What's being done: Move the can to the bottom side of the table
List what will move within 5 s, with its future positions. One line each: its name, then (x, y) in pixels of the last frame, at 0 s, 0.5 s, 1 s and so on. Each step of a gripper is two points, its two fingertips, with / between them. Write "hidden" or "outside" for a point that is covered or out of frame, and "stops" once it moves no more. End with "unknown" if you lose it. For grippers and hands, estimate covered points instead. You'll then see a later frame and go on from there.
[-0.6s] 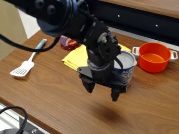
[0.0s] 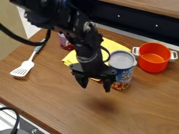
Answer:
blue alphabet soup can: (121, 70) (121, 70) (121, 70) (121, 70) (121, 70) (117, 74) (112, 79) (103, 90) (98, 102) stops
black robot gripper: (84, 88)/(108, 92) (85, 71)/(107, 73) (85, 55)/(107, 53) (95, 49)/(116, 47) (110, 50)/(133, 49) (107, 57)/(130, 59) (103, 64)/(126, 70) (96, 76)/(119, 84) (91, 88)/(114, 98) (96, 82)/(120, 89) (104, 73)/(128, 78)

